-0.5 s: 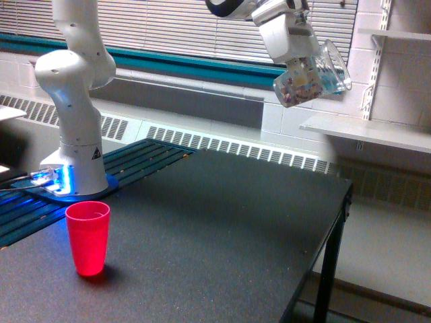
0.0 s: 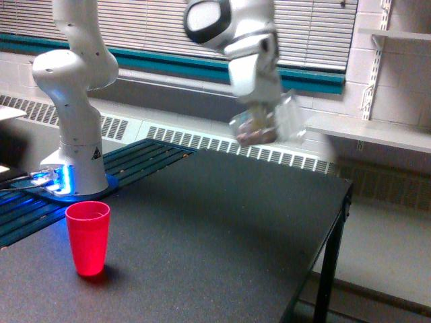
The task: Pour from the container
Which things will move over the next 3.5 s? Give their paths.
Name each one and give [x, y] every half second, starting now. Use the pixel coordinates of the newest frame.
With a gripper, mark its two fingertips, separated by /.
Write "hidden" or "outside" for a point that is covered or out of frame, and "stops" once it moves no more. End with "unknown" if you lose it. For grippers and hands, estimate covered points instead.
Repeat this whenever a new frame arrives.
clear plastic container: [269, 122] [217, 134] [165, 146] [117, 155] [84, 160] [67, 170] [47, 179] [43, 181]
small colorful beads: [257, 134] [204, 144] [152, 155] [103, 163] [69, 166] [51, 172] [40, 184] [63, 199]
gripper: [264, 128]/[265, 128] [189, 160]/[191, 161] [144, 146]/[146, 147] [117, 157]/[119, 159] [82, 159]/[84, 161] [69, 167]/[70, 169] [48, 178]/[49, 179] [43, 181]/[43, 182]

